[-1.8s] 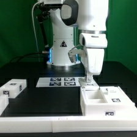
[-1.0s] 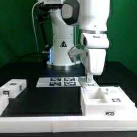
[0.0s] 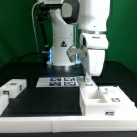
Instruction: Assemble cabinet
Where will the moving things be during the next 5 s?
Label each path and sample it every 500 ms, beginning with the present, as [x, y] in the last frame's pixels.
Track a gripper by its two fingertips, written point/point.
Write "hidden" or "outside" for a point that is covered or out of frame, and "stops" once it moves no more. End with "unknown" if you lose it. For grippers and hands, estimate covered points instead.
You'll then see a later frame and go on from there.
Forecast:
white cabinet body: [104, 102] [104, 102] [104, 102] [104, 102] [104, 102] [104, 102] [103, 102] [103, 102] [103, 102] [102, 102] [101, 103]

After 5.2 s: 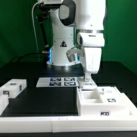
white cabinet door with handle: [87, 83] [85, 83] [82, 84] [84, 83] [85, 82] [85, 83] [86, 83] [86, 83] [86, 84] [85, 84] [85, 86]
gripper: [87, 81]/[86, 81] [85, 81]/[85, 80] [79, 82]/[79, 81] [84, 80]/[84, 80] [85, 80]/[84, 80] [85, 81]/[85, 80] [86, 81]/[86, 81] [86, 81]/[86, 80] [85, 82]/[85, 81] [85, 82]/[85, 81] [85, 84]/[84, 83]

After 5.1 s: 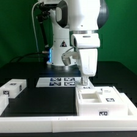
white cabinet door with handle: [85, 86] [86, 87] [86, 87] [90, 90] [92, 94] [94, 95] stops
white cabinet body: [100, 102] [100, 102] [100, 102] [102, 102] [103, 102] [103, 102] stops
gripper: [85, 84]/[84, 84] [85, 85]/[85, 84] [85, 85]/[85, 84] [90, 88]/[90, 87] [92, 92]/[92, 91] [93, 94]/[93, 94] [95, 95]/[94, 93] [89, 92]/[86, 85] [82, 76]/[85, 73] [86, 75]/[90, 73] [85, 75]/[97, 73]

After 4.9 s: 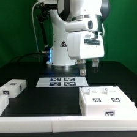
white cabinet door with handle: [95, 96] [95, 96] [95, 96] [95, 96] [95, 96] [95, 96] [94, 96] [93, 96] [92, 95] [92, 92] [91, 89]
white cabinet body: [104, 102] [104, 102] [104, 102] [104, 102] [104, 102] [104, 102] [103, 102] [103, 102] [103, 102] [102, 99] [101, 96]
gripper: [85, 75]/[94, 73] [83, 76]/[100, 73] [85, 77]/[109, 74] [84, 82]/[109, 79] [79, 92]/[103, 89] [81, 97]/[105, 94] [85, 100]/[109, 96] [87, 101]/[107, 98] [94, 100]/[100, 99] [93, 100]/[99, 99] [91, 87]/[97, 86]

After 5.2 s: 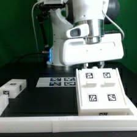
white cabinet door with handle: [91, 88] [90, 88] [88, 90] [89, 98] stops
white cabinet body: [100, 95] [99, 92] [98, 91] [100, 94] stops
gripper: [91, 78]/[97, 77] [93, 65]/[99, 65] [95, 64]/[99, 64] [97, 62]/[103, 61] [78, 72]/[99, 69] [34, 74]/[59, 72] [29, 76]/[54, 73] [16, 75]/[40, 74] outside/[22, 74] outside/[22, 76] [0, 83]/[23, 82]

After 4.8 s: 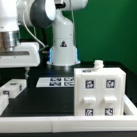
white cabinet top block: [13, 88] [13, 88] [13, 88] [26, 80] [46, 68] [66, 55] [71, 53] [88, 50] [95, 51] [98, 55] [101, 58]
gripper: outside/[22, 79] outside/[22, 85] [4, 89]/[20, 89] [15, 81]/[31, 81] [42, 63]/[59, 62] [56, 57]/[75, 56] [57, 56]/[77, 56] [76, 50]/[97, 49] [81, 52]/[102, 50] [84, 57]/[106, 55] [88, 59]/[110, 57]

